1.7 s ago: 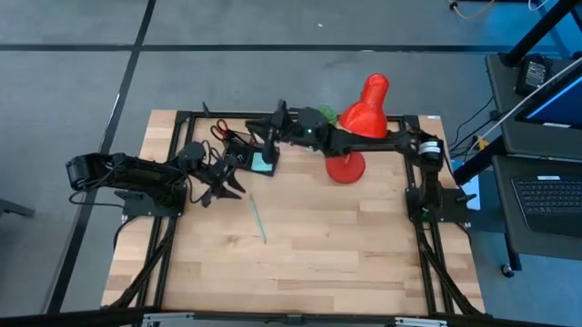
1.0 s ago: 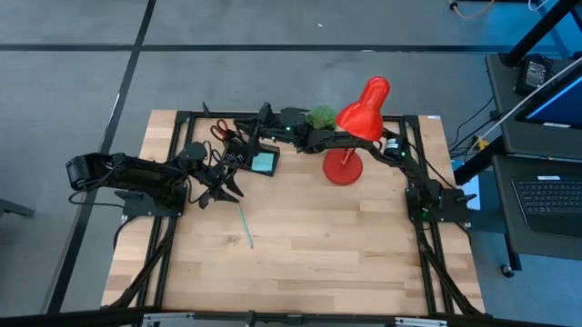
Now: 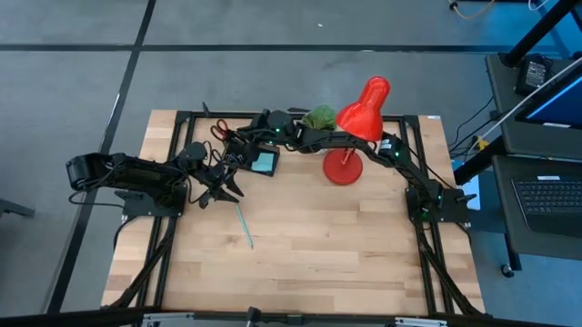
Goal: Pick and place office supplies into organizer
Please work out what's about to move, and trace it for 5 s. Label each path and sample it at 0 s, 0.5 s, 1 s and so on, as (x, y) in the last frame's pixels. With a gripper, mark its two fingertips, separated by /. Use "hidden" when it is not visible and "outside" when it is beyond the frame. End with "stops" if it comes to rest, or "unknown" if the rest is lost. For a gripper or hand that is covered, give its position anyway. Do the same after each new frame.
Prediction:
teal pen: (245, 224) (245, 224) (245, 224) (245, 224) (245, 224) (245, 224) (245, 224) (245, 224) (245, 224) (253, 219) (255, 218)
robot's left gripper: (244, 196)/(240, 201) (244, 196)/(240, 201) (243, 199)/(239, 204) (245, 202)/(241, 207) (245, 202)/(241, 207) (245, 204)/(241, 209) (245, 203)/(241, 209) (242, 204)/(237, 212) (239, 207)/(236, 214) (240, 211)/(239, 215) (242, 212)/(240, 217)
robot's right gripper: (238, 132)/(239, 130) (237, 133)/(240, 128) (233, 151)/(235, 144) (235, 155)/(236, 147) (268, 172)/(268, 164) (288, 195)/(288, 187) (289, 197)/(289, 190) stops

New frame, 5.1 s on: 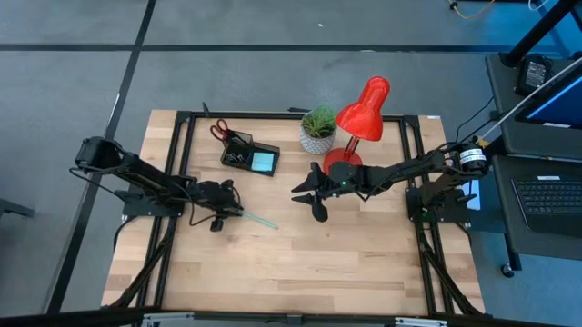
teal pen: (255, 218) (255, 219) (257, 220) (259, 219) (261, 219) (260, 220) (261, 219) (256, 202) (248, 176) (240, 151) (237, 139)
robot's left gripper: (241, 212)/(240, 217) (242, 213)/(242, 217) (247, 217)/(247, 221) (252, 219)/(252, 223) (253, 220)/(253, 222) (253, 221)/(253, 222) (256, 221)/(256, 221) (259, 209)/(258, 210) (242, 171)/(242, 172) (227, 142)/(227, 143) (226, 138)/(226, 139)

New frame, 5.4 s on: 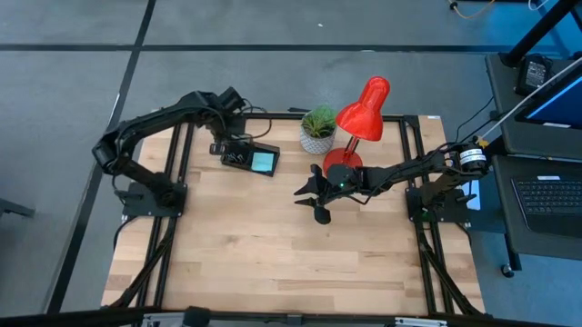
robot's left gripper: (230, 135)/(230, 136) (234, 137)/(233, 138) (234, 133)/(232, 138) (234, 127)/(233, 133) (237, 138)/(236, 142) (225, 146)/(225, 150) (211, 145)/(212, 149) (216, 140)/(218, 144) (221, 144)/(223, 148) stops
robot's right gripper: (295, 203)/(294, 195) (295, 203)/(295, 195) (297, 204)/(296, 196) (297, 204)/(296, 196) (306, 205)/(305, 198) (331, 202)/(330, 194) (348, 202)/(346, 194) (353, 202)/(351, 194) (353, 202)/(351, 194) (356, 195)/(354, 187) (365, 188)/(364, 179)

